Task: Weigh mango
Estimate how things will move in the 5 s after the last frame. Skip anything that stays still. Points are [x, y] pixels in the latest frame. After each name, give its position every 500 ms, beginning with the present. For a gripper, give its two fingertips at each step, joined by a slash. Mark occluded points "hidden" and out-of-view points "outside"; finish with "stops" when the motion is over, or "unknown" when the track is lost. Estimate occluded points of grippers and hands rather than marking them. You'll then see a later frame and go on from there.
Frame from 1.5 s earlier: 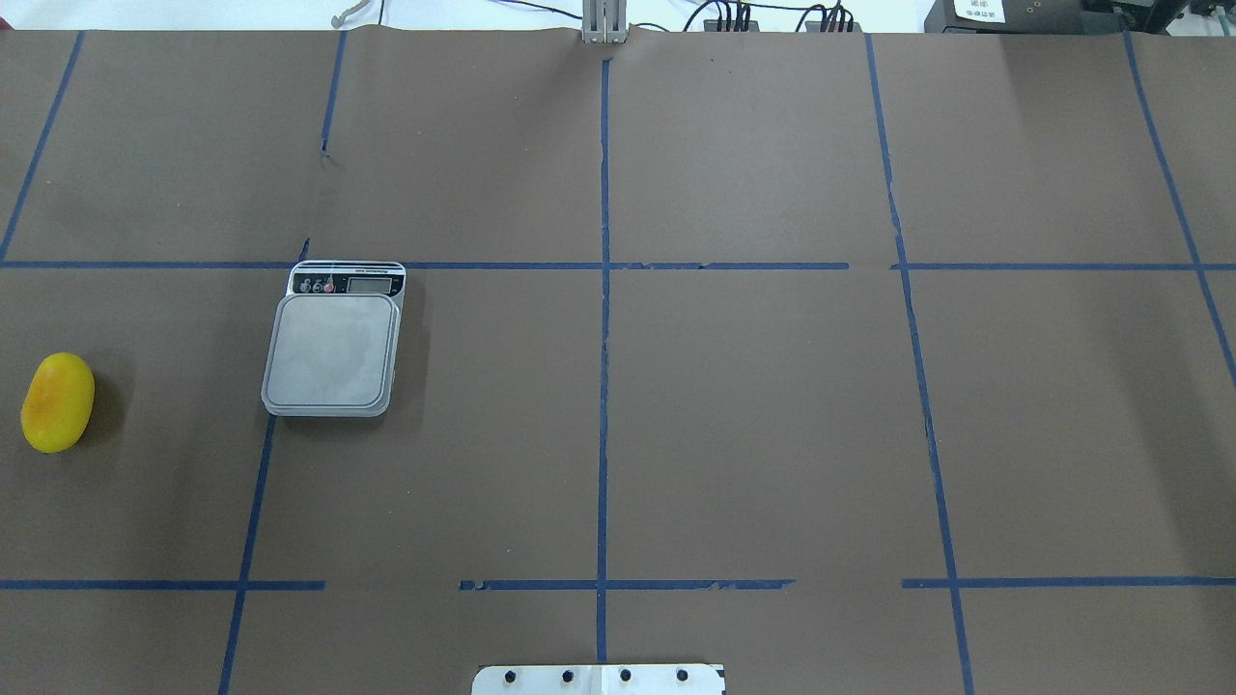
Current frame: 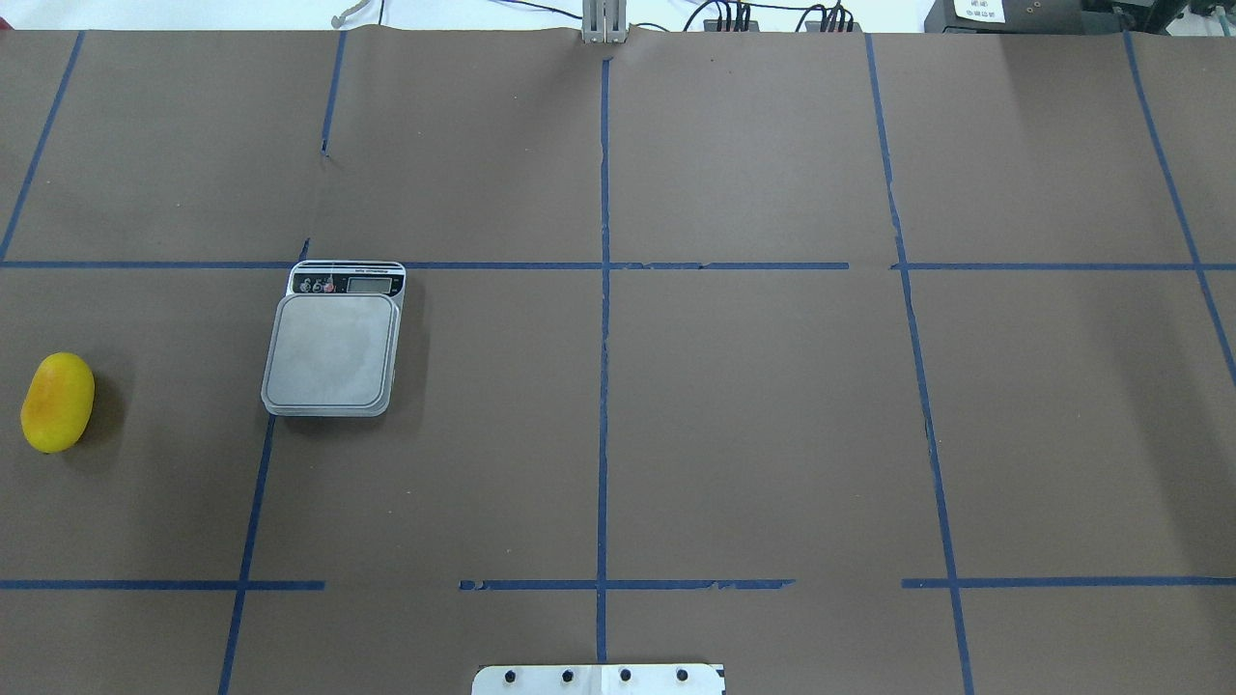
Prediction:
yellow mango: [58, 402] [58, 402] [58, 402] [58, 402] [63, 401] [83, 398] [137, 383] [250, 348] [314, 337] stops
robot's left gripper: outside outside outside/[60, 343] outside/[74, 365] [22, 390]/[94, 393] [43, 400]/[94, 402] [128, 369]/[175, 365] [263, 316]/[312, 305] [292, 334]/[341, 326] stops

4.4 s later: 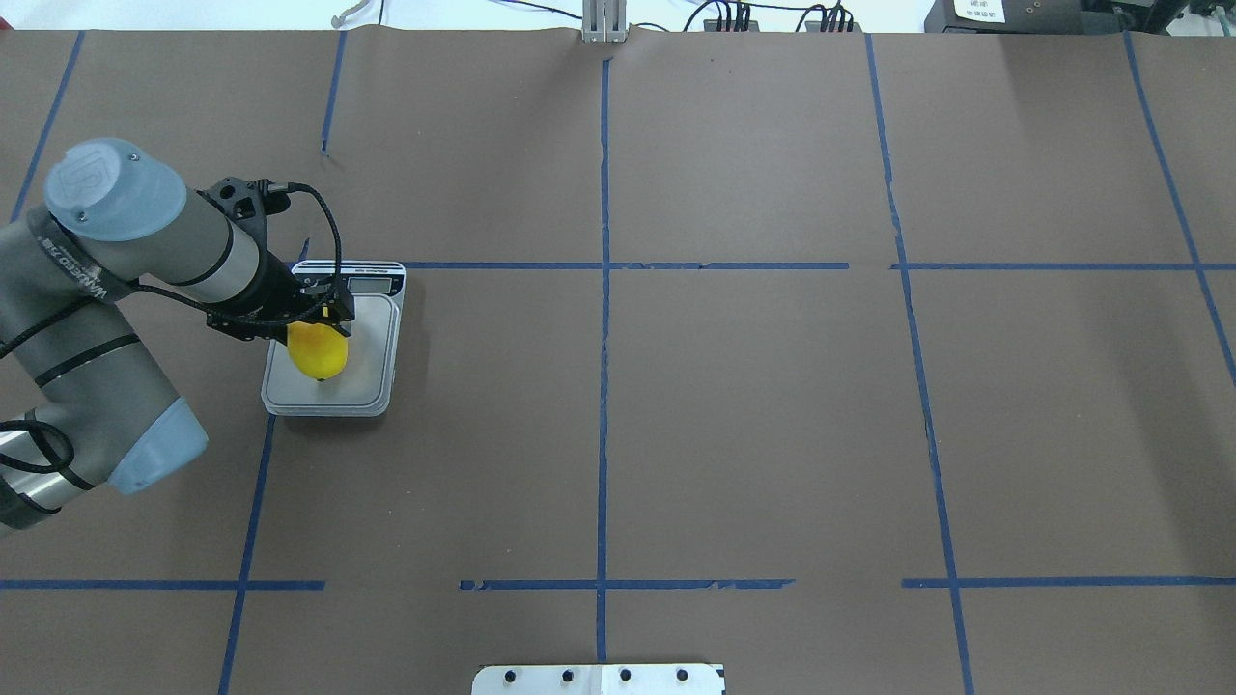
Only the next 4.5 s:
robot's left gripper: [293, 337]/[343, 329] [294, 337]/[344, 328] [282, 336]/[350, 325] [245, 292]/[320, 282] [100, 223]/[181, 232] outside outside outside stops

